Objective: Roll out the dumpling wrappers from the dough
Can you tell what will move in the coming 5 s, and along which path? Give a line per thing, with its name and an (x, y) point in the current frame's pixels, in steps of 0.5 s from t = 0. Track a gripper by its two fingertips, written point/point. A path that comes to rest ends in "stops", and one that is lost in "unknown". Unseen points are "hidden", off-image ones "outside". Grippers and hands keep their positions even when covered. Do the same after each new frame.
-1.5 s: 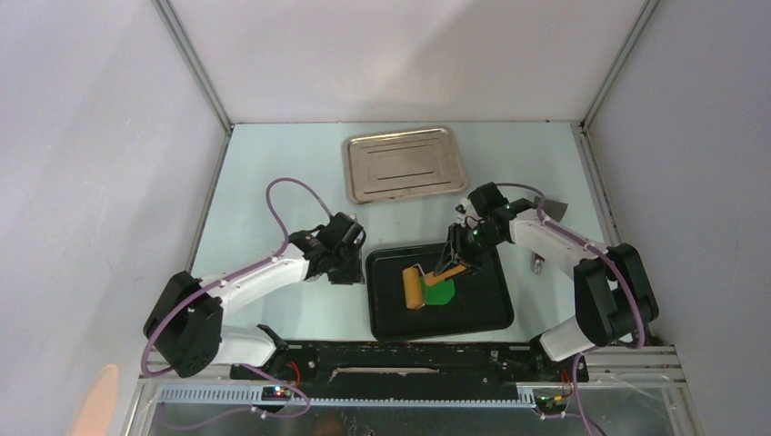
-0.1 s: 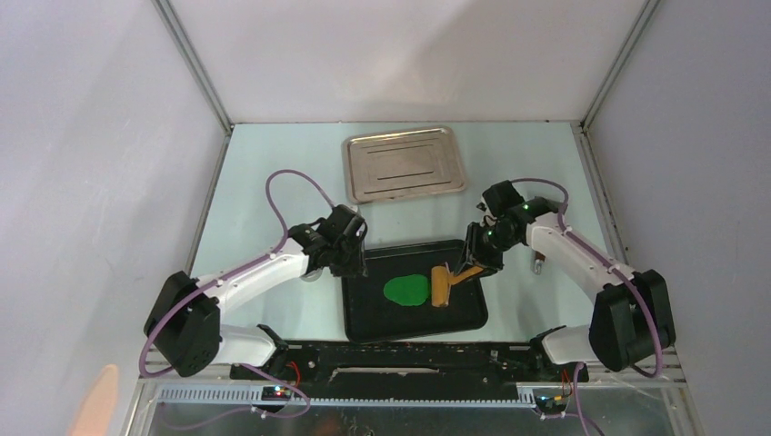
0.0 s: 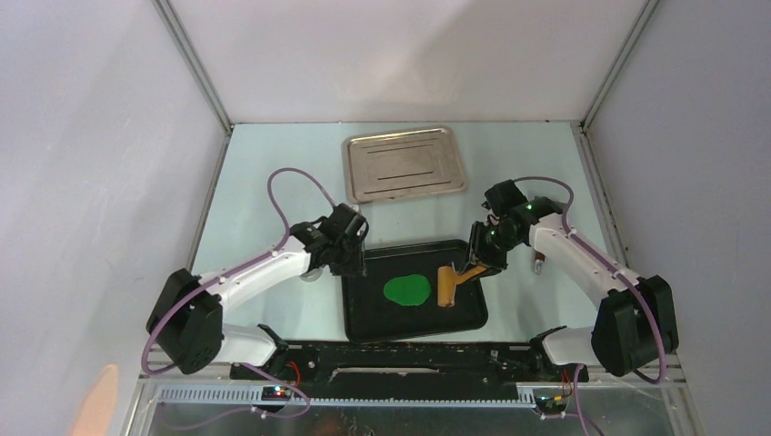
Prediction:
black tray: (414, 290) (415, 290) (415, 290) (416, 289) (420, 284) (425, 276) (428, 273) (429, 272) (427, 270) (417, 259) (416, 259)
green dough: (407, 290) (408, 290) (409, 290) (409, 289) (415, 284) (422, 277) (425, 275) (426, 275) (425, 273) (412, 262) (412, 261)
wooden roller with handle: (459, 281) (461, 280) (463, 279) (466, 278) (463, 273) (458, 267) (448, 269) (436, 267) (443, 267) (440, 258) (452, 262)
robot's left gripper: (355, 272)/(364, 272) (353, 237)/(376, 244) (374, 238)/(392, 253) (381, 248)/(389, 255) (389, 254)/(389, 254) (382, 281)/(382, 281) (384, 286)/(384, 286) (376, 293)/(386, 293) (374, 276)/(384, 276) (367, 259)/(376, 259) (355, 262)/(364, 261)
robot's right gripper: (461, 274)/(470, 277) (456, 271)/(464, 275) (469, 271)/(478, 275) (470, 272)/(479, 276) (473, 269)/(481, 273) (469, 262)/(477, 267) (449, 265)/(457, 270) (442, 261)/(449, 267) (458, 267)/(465, 273) (446, 254)/(452, 260) (460, 258)/(468, 263)

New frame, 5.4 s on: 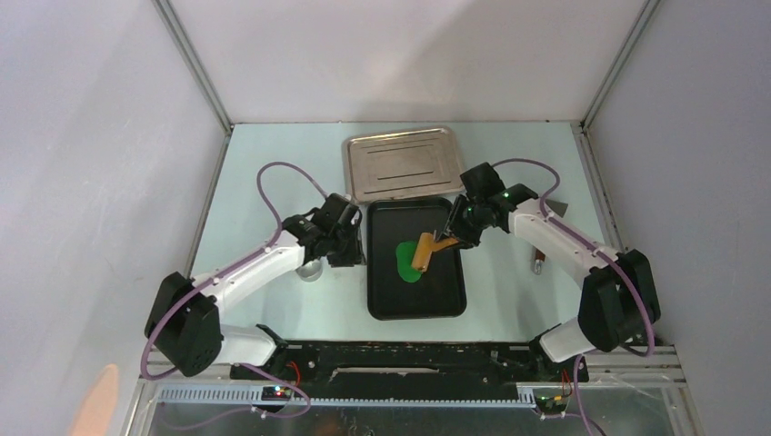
wooden roller with handle: (435, 248) (425, 249) (426, 250) (436, 255) (440, 258) (432, 260) (429, 261) (429, 262) (422, 260) (424, 259) (415, 252)
robot's left gripper: (354, 263)/(364, 261) (356, 263)/(366, 261) (359, 266)/(368, 265) (363, 272)/(372, 271) (364, 273)/(371, 273) (369, 271)/(372, 271) (373, 270)/(373, 270) (369, 273)/(369, 273) stops
robot's right gripper: (438, 240)/(446, 245) (430, 243)/(438, 247) (433, 244)/(439, 249) (440, 248)/(447, 254) (441, 255)/(448, 260) (433, 256)/(440, 261) (439, 258)/(445, 264) (430, 257)/(436, 263) (432, 259)/(439, 264) (430, 255)/(436, 260) (423, 247)/(429, 253)

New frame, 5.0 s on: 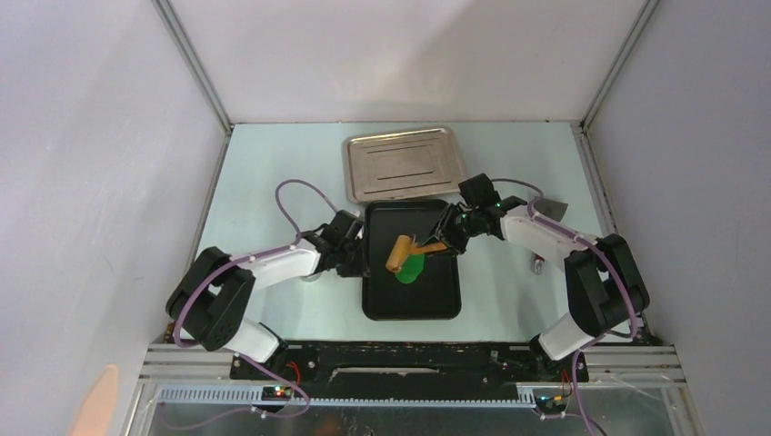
black tray: (412, 260) (411, 262) (409, 263) (407, 267) (406, 271) stops
green dough: (410, 263) (408, 264) (406, 266) (405, 269) (405, 274) stops
wooden roller with handle: (414, 252) (429, 251) (420, 241) (415, 242) (412, 249) (409, 256) (429, 275) (437, 267) (434, 261) (431, 255) (423, 245)
robot's left gripper: (367, 274)/(368, 274) (366, 277)/(367, 277) (364, 278)/(365, 278) (363, 281)/(364, 281) (360, 286)/(361, 286) (360, 286)/(361, 286) (361, 285)/(362, 285) (361, 285)/(362, 285) (361, 285)/(362, 285) (347, 268)/(374, 268) (366, 248)/(383, 259)
robot's right gripper: (423, 247)/(430, 253) (437, 246)/(443, 252) (437, 243)/(444, 249) (420, 239)/(427, 244) (436, 258)/(443, 263) (417, 259)/(424, 262) (434, 296)/(442, 297) (441, 286)/(449, 289) (438, 273)/(446, 277) (438, 271)/(445, 275) (432, 254)/(435, 257)

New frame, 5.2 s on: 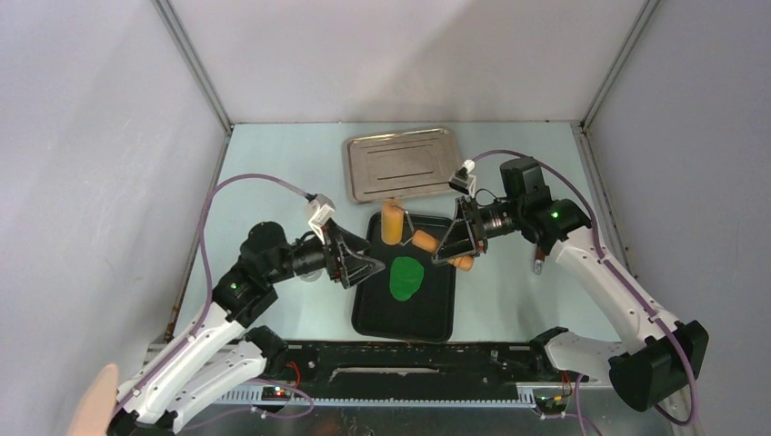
wooden roller with handle: (419, 240) (412, 251) (411, 255) (410, 250) (409, 242) (408, 233) (406, 230) (403, 229) (400, 228) (406, 228) (414, 228)
robot's left gripper: (371, 243)/(384, 262) (387, 245)/(391, 272) (398, 246)/(396, 273) (403, 250)/(402, 264) (410, 242)/(411, 243) (406, 227)/(408, 225) (403, 222)/(403, 222) (401, 222)/(400, 221) (396, 219)/(395, 217) (396, 218)/(394, 216) (389, 216)/(399, 211)
robot's right gripper: (432, 260)/(433, 261) (430, 276)/(429, 276) (430, 278)/(429, 278) (431, 271)/(430, 272) (431, 255)/(431, 252) (429, 237)/(427, 235) (426, 232)/(421, 232) (424, 232)/(419, 233) (421, 228)/(418, 230) (417, 228)/(415, 230) (425, 228)/(425, 230)

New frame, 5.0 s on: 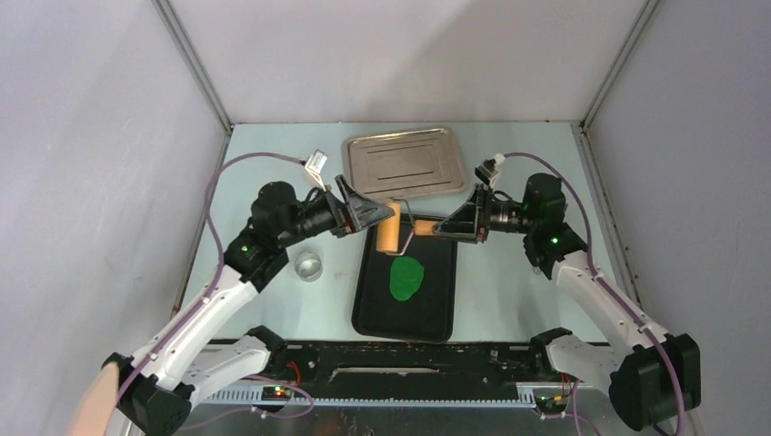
wooden roller with handle: (414, 228) (420, 252) (425, 276) (423, 279) (425, 278) (418, 270) (408, 260) (413, 260) (411, 254) (422, 257) (444, 274)
robot's left gripper: (377, 216)/(393, 210) (343, 260)/(370, 254) (346, 283)/(370, 280) (362, 285)/(364, 285) (363, 284)/(363, 284) (362, 282)/(362, 282) (361, 282)/(361, 282) (364, 282)/(364, 282) (366, 283)/(366, 283) (370, 289)/(370, 289) (370, 289)/(370, 289)
robot's right gripper: (433, 229)/(434, 232) (443, 269)/(447, 274) (435, 267)/(441, 273) (431, 270)/(438, 275) (426, 269)/(434, 272) (421, 258)/(430, 261) (431, 259)/(439, 263) (422, 255)/(430, 258) (417, 248)/(425, 251) (437, 255)/(445, 258) (458, 264)/(467, 266)

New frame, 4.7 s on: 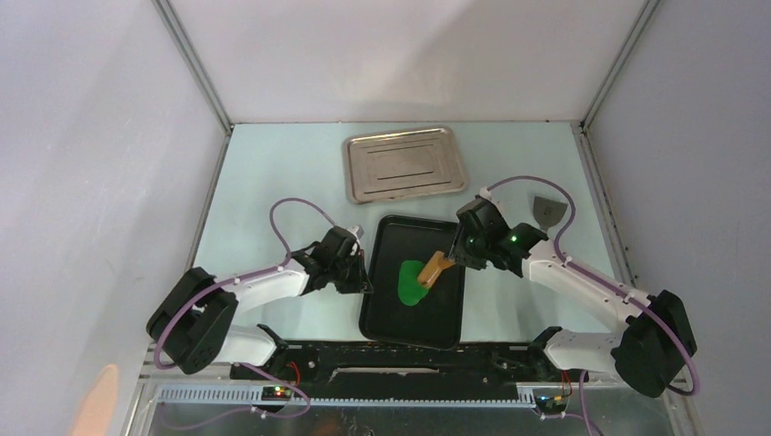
wooden roller with handle: (440, 266) (448, 280) (429, 277) (417, 274) (417, 275) (415, 272) (413, 269) (413, 266) (434, 273) (431, 268) (453, 248)
robot's right gripper: (449, 257)/(458, 260) (452, 272)/(461, 273) (433, 267)/(442, 269) (424, 267)/(433, 269) (427, 271)/(435, 273) (438, 276)/(447, 277) (436, 273)/(444, 274) (423, 261)/(432, 262) (436, 267)/(444, 268) (446, 270)/(455, 272) (431, 259)/(439, 261)

